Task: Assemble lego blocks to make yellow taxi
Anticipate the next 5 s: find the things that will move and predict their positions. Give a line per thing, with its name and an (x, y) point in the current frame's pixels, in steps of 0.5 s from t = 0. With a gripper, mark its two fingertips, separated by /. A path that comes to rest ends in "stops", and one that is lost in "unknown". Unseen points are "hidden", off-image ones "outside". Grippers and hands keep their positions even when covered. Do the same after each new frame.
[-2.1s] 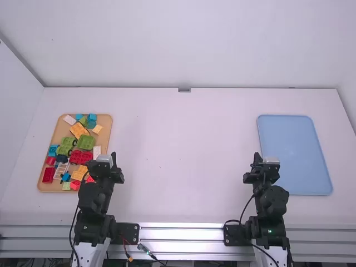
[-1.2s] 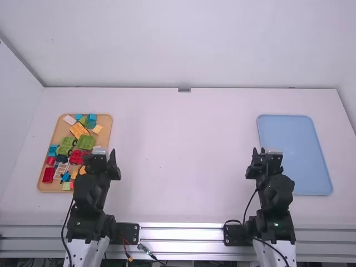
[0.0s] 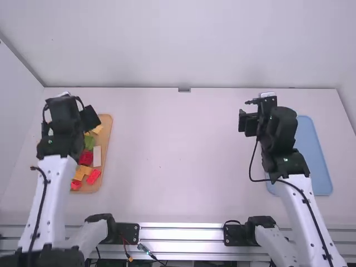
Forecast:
yellow wheeled car base: (80, 131) (80, 131) (80, 131) (80, 131) (80, 131) (80, 131) (80, 130) (82, 124) (104, 120) (177, 142) (184, 161)
robot's left gripper: (67, 123)/(90, 112) (53, 122)/(73, 107) (65, 128)/(81, 115) (71, 135)/(86, 124) (74, 138)/(88, 128) (76, 141)/(90, 131) (77, 137)/(87, 129) (74, 133)/(84, 126) (98, 115)/(112, 113) (171, 142)/(174, 155) (179, 156)/(179, 169)
robot's right gripper: (241, 111)/(266, 107) (237, 104)/(264, 99) (236, 104)/(264, 99) (236, 104)/(264, 99) (236, 105)/(264, 100) (236, 106)/(264, 101) (236, 106)/(264, 101) (236, 106)/(264, 101) (236, 106)/(264, 101) (240, 111)/(267, 107) (239, 115)/(269, 111)

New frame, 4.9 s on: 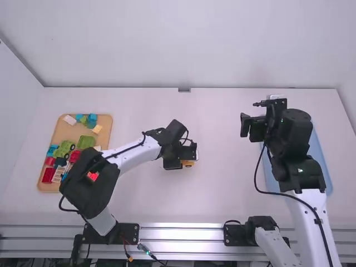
robot's left gripper: (179, 153)/(179, 166) (182, 155)/(183, 168) (180, 149)/(181, 169) (140, 104)/(154, 120) (74, 109)/(96, 114) (88, 120)/(103, 125) (93, 126)/(103, 130) (91, 127)/(101, 131) (93, 128)/(102, 132) (95, 128)/(103, 131) (97, 129)/(102, 131)
robot's right gripper: (242, 115)/(271, 112) (235, 117)/(264, 111) (235, 117)/(264, 111) (237, 116)/(267, 111) (233, 114)/(262, 108) stops

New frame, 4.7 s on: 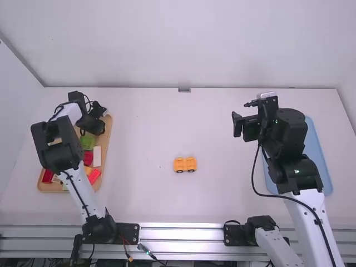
small yellow brick: hidden hidden (96, 117) hidden hidden hidden hidden (211, 163) stops
robot's left gripper: (96, 129)/(103, 132) (96, 129)/(101, 131) (91, 116)/(97, 116) (170, 126)/(173, 131) (211, 154)/(211, 161) (213, 160)/(213, 166) (211, 154)/(213, 174) (201, 126)/(205, 149) (171, 135)/(176, 157) (173, 149)/(174, 172) (178, 154)/(178, 175)
robot's right gripper: (233, 113)/(262, 107) (233, 113)/(262, 107) (233, 113)/(262, 107) (240, 119)/(270, 114) (258, 125)/(290, 124) (254, 125)/(285, 124) (251, 126)/(283, 123) (247, 125)/(277, 118) (216, 155)/(221, 133) (209, 161)/(209, 139) (208, 168)/(212, 147)

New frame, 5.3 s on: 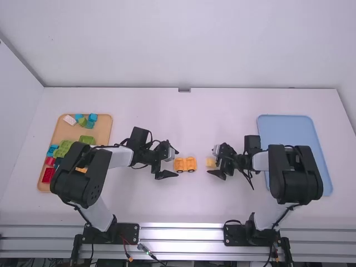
small yellow brick: (211, 163) (211, 163) (211, 162) (206, 162) (199, 162) (192, 162) stops
robot's left gripper: (179, 153)/(178, 175) (179, 153)/(178, 175) (179, 153)/(178, 175) (179, 153)/(180, 174) (186, 155)/(187, 175) (186, 159)/(186, 172) stops
robot's right gripper: (207, 171)/(212, 151) (209, 168)/(210, 156) (209, 164)/(209, 159) (206, 162)/(206, 157) (195, 163)/(195, 158) (192, 163)/(192, 158) (188, 166)/(188, 160) (189, 166)/(189, 160) (189, 166)/(189, 160) (189, 167)/(190, 158) (191, 158)/(191, 158)

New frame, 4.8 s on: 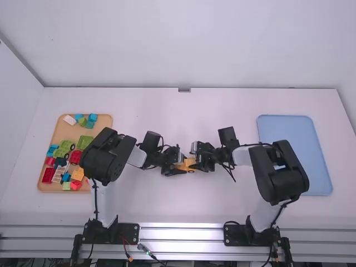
robot's left gripper: (186, 159)/(186, 172) (186, 159)/(186, 172) (186, 159)/(186, 172) (186, 159)/(186, 171) (186, 158)/(185, 171) (185, 154)/(186, 174) (148, 139)/(161, 152) (82, 157)/(105, 145) (69, 178)/(79, 162) (76, 177)/(82, 169) (73, 181)/(79, 172)
robot's right gripper: (189, 166)/(190, 154) (189, 162)/(189, 162) (190, 163)/(190, 163) (188, 161)/(188, 161) (189, 165)/(190, 152) (196, 155)/(202, 133) (196, 153)/(203, 132) (195, 149)/(202, 127) stops

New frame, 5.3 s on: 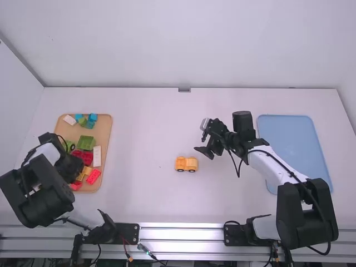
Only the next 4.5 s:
yellow sloped brick: (77, 176) (78, 177) (78, 178) (78, 178) (77, 178) (76, 175) hidden hidden (172, 134) (176, 133)
robot's left gripper: (75, 181)/(80, 173) (76, 182)/(81, 174) (76, 184)/(83, 174) (77, 184)/(83, 174) (79, 184)/(84, 176) (78, 183)/(82, 177) (82, 147)/(87, 142) (146, 133)/(150, 136) (174, 135)/(176, 142) (178, 134)/(179, 140)
robot's right gripper: (195, 148)/(203, 127) (195, 148)/(203, 127) (195, 148)/(203, 127) (195, 148)/(203, 127) (195, 148)/(203, 127) (195, 148)/(203, 127) (190, 135)/(202, 117) (184, 143)/(188, 123) (185, 146)/(183, 128) (180, 142)/(179, 128)

